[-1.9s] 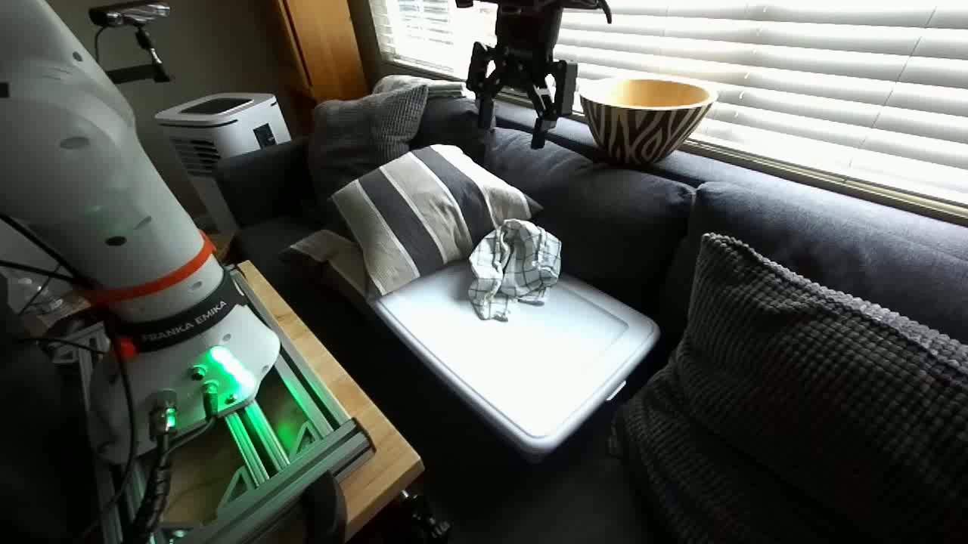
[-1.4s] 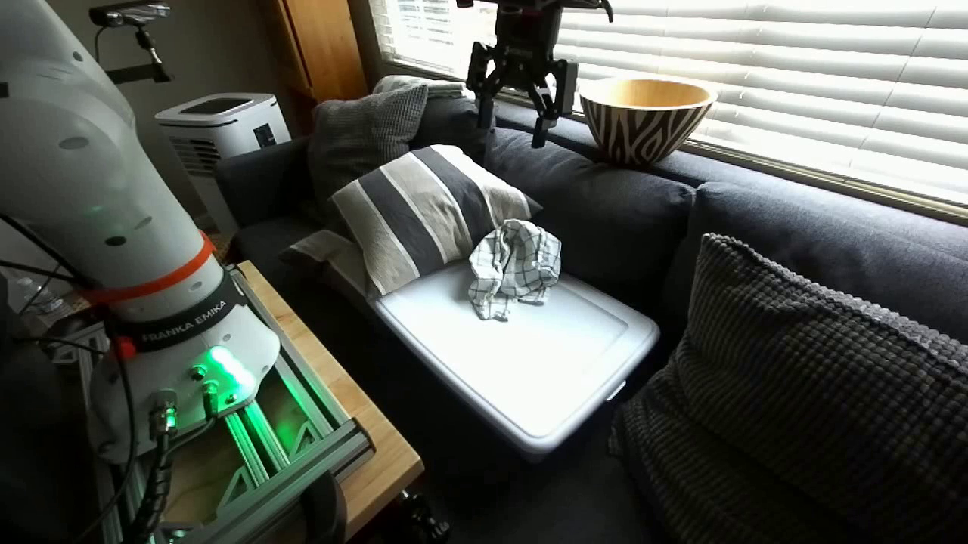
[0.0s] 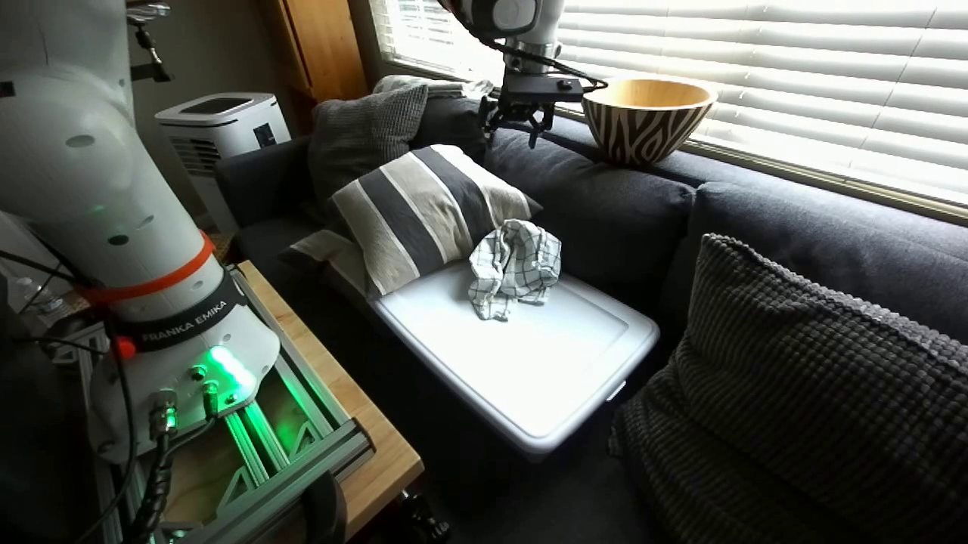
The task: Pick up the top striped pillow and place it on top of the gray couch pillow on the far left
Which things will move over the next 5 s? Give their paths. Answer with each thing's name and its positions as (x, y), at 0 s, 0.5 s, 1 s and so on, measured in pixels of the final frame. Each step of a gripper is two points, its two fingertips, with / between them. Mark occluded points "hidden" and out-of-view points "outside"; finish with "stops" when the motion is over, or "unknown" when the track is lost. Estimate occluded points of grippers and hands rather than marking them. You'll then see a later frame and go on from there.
striped pillow: (433, 216) (433, 216) (433, 216) (433, 216) (433, 216) (433, 216) (433, 216) (432, 216) (430, 215) (430, 215) (422, 196)
gripper: (530, 147)/(491, 148) (511, 166)/(479, 161) (504, 193)/(475, 182) (503, 186)/(474, 172) (516, 190)/(488, 170) (536, 210)/(510, 187) (531, 219)/(507, 195) (515, 220)/(492, 197) (495, 210)/(481, 198) (499, 198)/(496, 194) (497, 164)/(493, 161)

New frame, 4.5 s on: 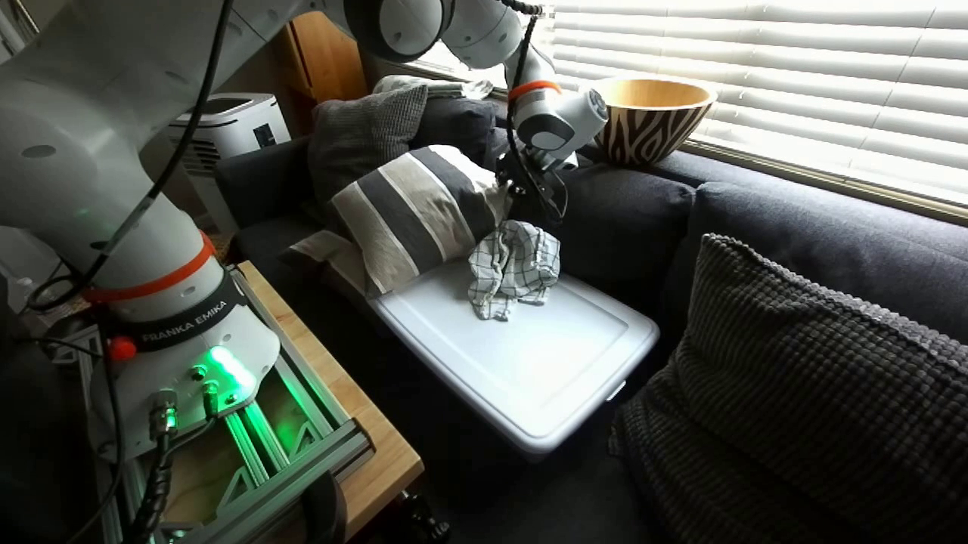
striped pillow: (430, 215) (421, 194) (413, 174) (407, 154) (428, 130) (450, 105) (464, 86) (466, 75) (468, 63) (447, 64) (478, 73)
gripper: (500, 196)/(496, 193) (496, 162)/(492, 159) (462, 118)/(457, 116) (432, 59)/(427, 58) (437, 65)/(431, 64) (443, 6)/(438, 7) outside outside outside outside outside

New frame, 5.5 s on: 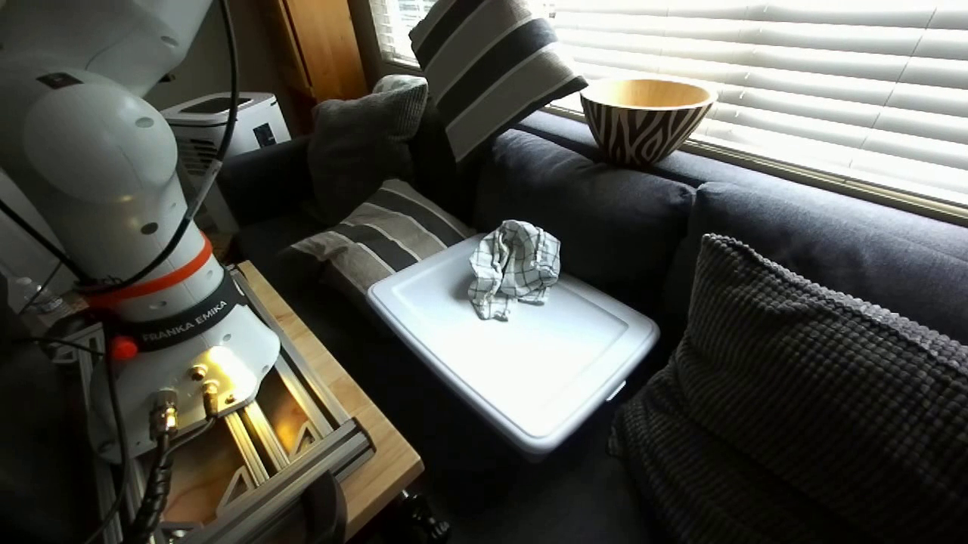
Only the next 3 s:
striped pillow: (490, 68) (496, 76) (500, 83) stops

